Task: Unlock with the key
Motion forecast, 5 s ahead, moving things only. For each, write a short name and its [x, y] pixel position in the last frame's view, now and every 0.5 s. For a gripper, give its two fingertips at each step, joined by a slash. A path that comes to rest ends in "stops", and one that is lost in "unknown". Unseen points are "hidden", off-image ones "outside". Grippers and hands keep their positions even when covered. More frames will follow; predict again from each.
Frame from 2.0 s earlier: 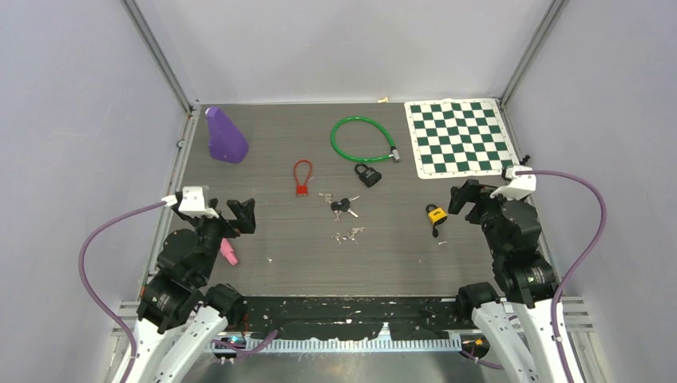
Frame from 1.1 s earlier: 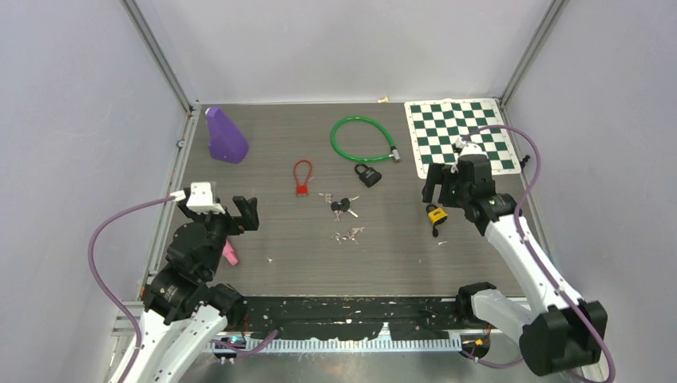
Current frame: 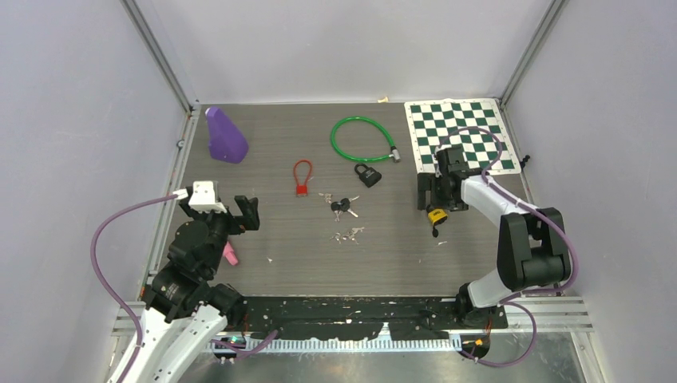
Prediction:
yellow padlock: [436, 215] [431, 215] [402, 218] [393, 216] [391, 219] [391, 219] [391, 219] [391, 219] hidden hidden hidden
silver keys on a ring: [354, 233] [354, 233] [354, 233] [354, 233] [354, 233] [354, 233] [354, 233] [358, 239] [364, 252] stops
robot's right gripper: [422, 209]/[450, 210] [422, 217]/[439, 217] [396, 219]/[410, 219] [386, 217]/[400, 216] [384, 217]/[400, 216] [376, 213]/[399, 209] [346, 217]/[360, 211] [345, 231]/[352, 227] [368, 253]/[378, 247] [360, 253]/[375, 246] [365, 255]/[369, 254]

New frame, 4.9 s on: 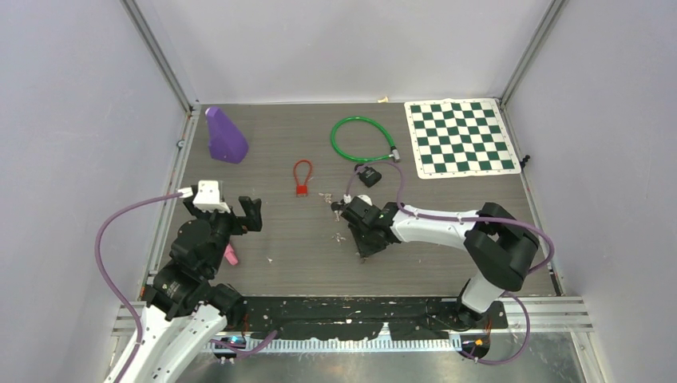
silver keys on a ring: [363, 256] [372, 265] [376, 266] [374, 261] [364, 250] [355, 243] [345, 238] [339, 235] [337, 239] [332, 250] hidden
robot's left gripper: [224, 198]/[260, 198] [235, 199]/[269, 201] [249, 212]/[281, 215] [275, 231]/[302, 232] [302, 233]/[322, 232] [322, 225]/[334, 229] [335, 225]/[340, 227] [337, 225]/[339, 226] [335, 225]/[336, 225] [331, 223]/[331, 224] [304, 232]/[323, 236]
robot's right gripper: [364, 255]/[369, 252] [381, 265]/[382, 265] [374, 266]/[389, 259] [375, 260]/[376, 259] [366, 247]/[366, 246] [352, 232]/[353, 232] [341, 229]/[342, 229] [340, 229]/[341, 229] [339, 228]/[341, 228] [351, 214]/[358, 210] [350, 240]/[362, 235]

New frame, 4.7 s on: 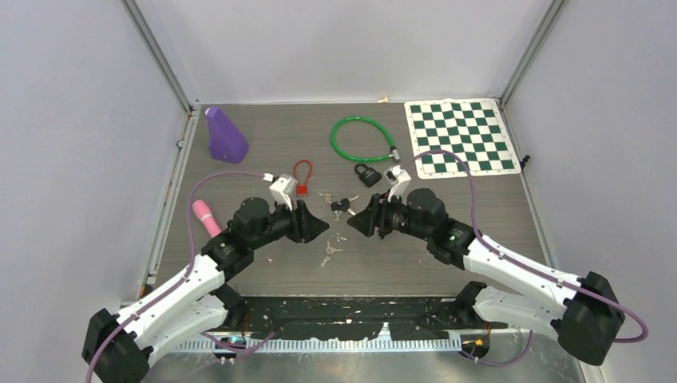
robot's left gripper: [318, 220]/[328, 223] [310, 242]/[329, 248] [325, 252]/[333, 256] [324, 252]/[325, 253] [328, 236]/[329, 236] [313, 252]/[324, 258] [287, 247]/[313, 254] [261, 239]/[291, 237] [231, 231]/[263, 225] [228, 231]/[261, 227] [257, 226]/[286, 229]
robot's right gripper: [349, 221]/[359, 218] [353, 240]/[366, 236] [359, 238]/[373, 234] [358, 240]/[372, 236] [344, 237]/[355, 233] [347, 240]/[358, 236] [336, 245]/[349, 239] [317, 247]/[324, 241] [321, 252]/[326, 246] [322, 246]/[323, 244] [331, 244]/[332, 243]

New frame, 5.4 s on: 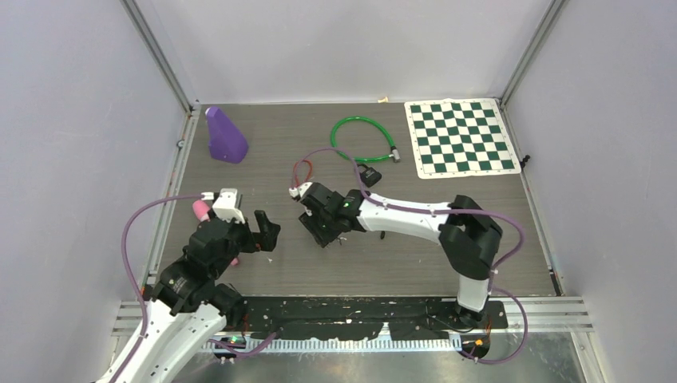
silver keys on a ring: hidden hidden hidden hidden hidden [325, 237] [320, 223] [322, 220] [319, 219] [312, 220] [311, 222]
robot's left gripper: [248, 223]/[279, 225] [241, 224]/[273, 225] [246, 225]/[277, 227] [260, 225]/[289, 229] [262, 231]/[291, 232] [263, 233]/[292, 233] [284, 238]/[307, 233] [303, 232]/[311, 215] [313, 227]/[314, 203] [317, 220]/[315, 198] [313, 213]/[312, 204]
robot's right gripper: [319, 242]/[327, 234] [318, 246]/[326, 238] [324, 247]/[325, 246] [327, 242]/[329, 240] [321, 246]/[330, 237] [323, 237]/[323, 237] [319, 216]/[319, 216] [322, 210]/[322, 210] [321, 209]/[321, 209] [311, 213]/[311, 213] [312, 217]/[312, 217]

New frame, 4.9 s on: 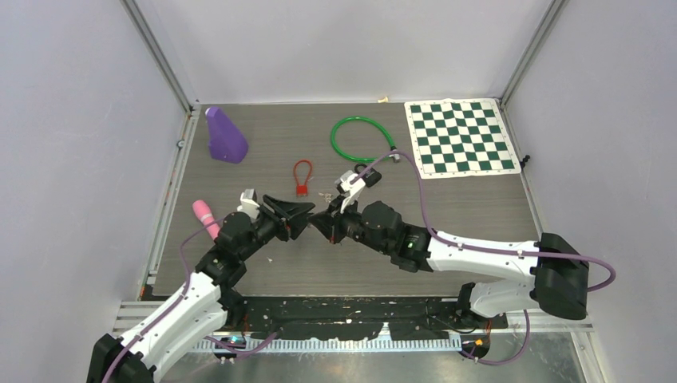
silver keys on a ring: [311, 222] [310, 221] [310, 216] [314, 220] [316, 227] [325, 219] stops
robot's left gripper: [313, 213]/[312, 203] [311, 209]/[311, 209] [315, 200]/[315, 200] [322, 204]/[322, 204] [321, 203]/[324, 206] [313, 202]/[319, 209] [317, 210]/[321, 213] stops
robot's right gripper: [312, 217]/[312, 217] [312, 218]/[312, 218] [325, 222]/[334, 215] [315, 226]/[320, 219] [316, 224]/[316, 223] [324, 223]/[324, 223] [324, 220]/[324, 220] [323, 221]/[323, 221] [334, 219]/[337, 214] [332, 211]/[334, 207] [330, 209]/[330, 209]

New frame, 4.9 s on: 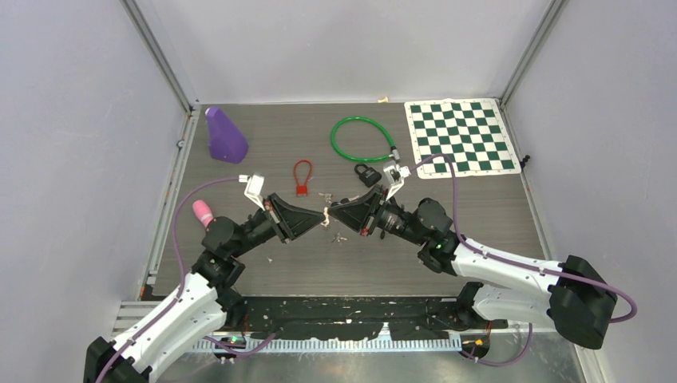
robot's right gripper: [329, 209]/[329, 209] [335, 211]/[335, 211] [338, 212]/[341, 209] [331, 196]/[337, 189] [327, 210]/[330, 207] [328, 212]/[328, 212] [338, 201]/[338, 201] [339, 200]/[339, 200] [338, 199]/[338, 199] [338, 198]/[338, 198] [342, 204]/[345, 200]

